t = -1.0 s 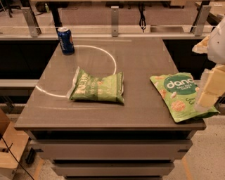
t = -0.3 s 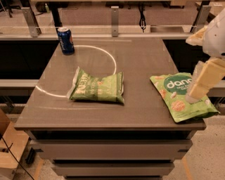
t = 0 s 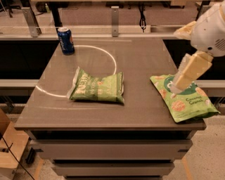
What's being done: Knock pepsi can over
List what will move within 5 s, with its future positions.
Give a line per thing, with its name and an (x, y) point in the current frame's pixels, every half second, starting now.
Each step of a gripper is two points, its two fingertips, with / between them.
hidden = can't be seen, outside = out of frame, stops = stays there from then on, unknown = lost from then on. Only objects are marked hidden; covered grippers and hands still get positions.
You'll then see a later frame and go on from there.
robot gripper with yellow fingers: (174, 90)/(175, 34) (158, 79)/(161, 28) (153, 78)/(158, 27) (131, 69)/(142, 23) (113, 61)/(127, 22) (105, 57)/(120, 23) (102, 57)/(118, 23) (90, 56)/(108, 26) (78, 56)/(100, 31) (70, 55)/(93, 34) (63, 54)/(86, 34)

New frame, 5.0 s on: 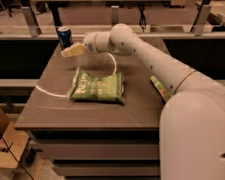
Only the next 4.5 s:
blue pepsi can: (66, 41) (66, 41) (66, 41) (65, 41) (62, 43) (74, 38) (85, 37) (97, 38) (105, 44) (109, 51)
robot gripper with yellow fingers: (63, 54)/(86, 34) (59, 52)/(81, 34) (54, 49)/(75, 33) (52, 46)/(69, 32) (55, 42)/(63, 33) (67, 38)/(75, 29) (79, 39)/(86, 29) (91, 40)/(96, 30) (101, 49)/(104, 38) (106, 56)/(108, 45)

